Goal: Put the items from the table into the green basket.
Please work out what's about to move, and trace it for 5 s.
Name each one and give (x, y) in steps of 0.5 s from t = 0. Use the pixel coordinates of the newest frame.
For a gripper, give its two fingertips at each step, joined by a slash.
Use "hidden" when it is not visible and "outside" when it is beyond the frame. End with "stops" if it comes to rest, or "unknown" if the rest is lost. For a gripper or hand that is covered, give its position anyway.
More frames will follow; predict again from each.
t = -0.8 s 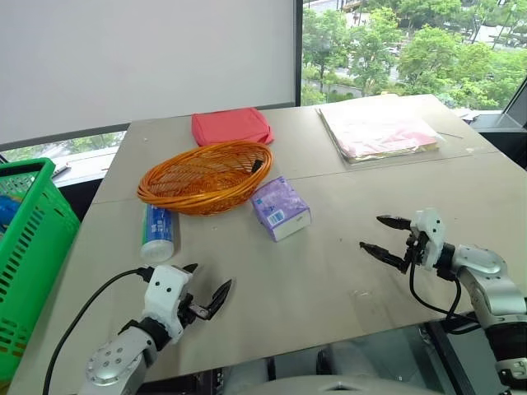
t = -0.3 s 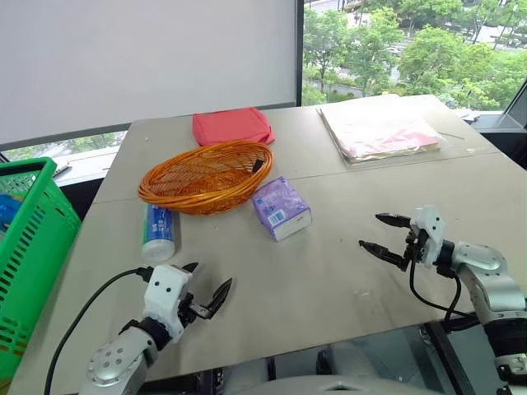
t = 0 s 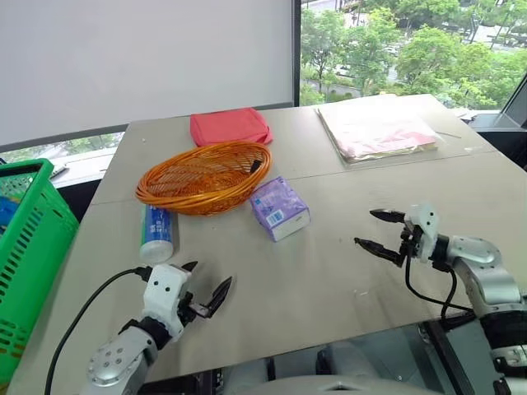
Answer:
orange wicker basket: (206, 177) (216, 175) (237, 151) (329, 110) (396, 118) (405, 136) (406, 137) (409, 138) (408, 139) (404, 138) (398, 138)
blue and green bottle: (158, 230) (167, 224) (175, 218) (180, 218) (180, 220) (187, 216) (189, 214) hidden hidden hidden hidden
purple tissue pack: (281, 209) (290, 208) (294, 208) (290, 208) (287, 208) (287, 208) (288, 208) (290, 208) (290, 208) (286, 208) (282, 209)
left gripper: (198, 262)/(232, 276) (169, 262)/(209, 276) (158, 254)/(200, 269) (178, 215)/(220, 231) (165, 203)/(205, 209) (165, 213)/(201, 216) (174, 217)/(206, 221) outside outside (236, 188)/(274, 192) (246, 198)/(272, 201)
right gripper: (369, 211)/(354, 239) (282, 172)/(279, 210) (258, 165)/(258, 188) (324, 144)/(322, 154) (340, 127)/(332, 153) (315, 151)/(307, 188) (300, 152)/(296, 193) (283, 121)/(282, 165) (295, 123)/(291, 164) (338, 161)/(329, 195) (356, 177)/(344, 209)

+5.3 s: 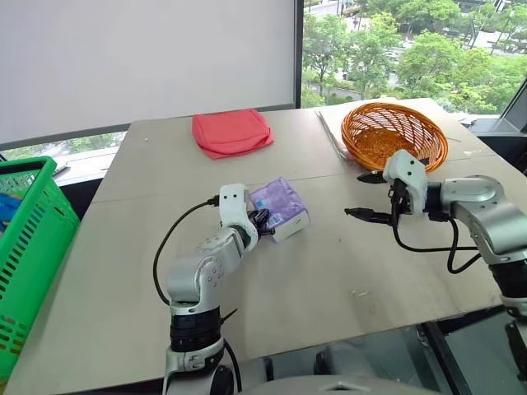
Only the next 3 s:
orange wicker basket: (394, 138) (400, 139) (408, 140) (416, 142) stops
purple tissue pack: (279, 209) (201, 205) (108, 201) (15, 197) (9, 209) (5, 235) (5, 235)
left gripper: (256, 207)/(269, 211) outside outside outside outside outside (159, 193)/(200, 202)
right gripper: (357, 178)/(344, 211) (336, 153)/(326, 185) (320, 124)/(313, 159) (304, 96)/(301, 132) (306, 96)/(301, 132) (310, 104)/(305, 138) (341, 157)/(328, 183)

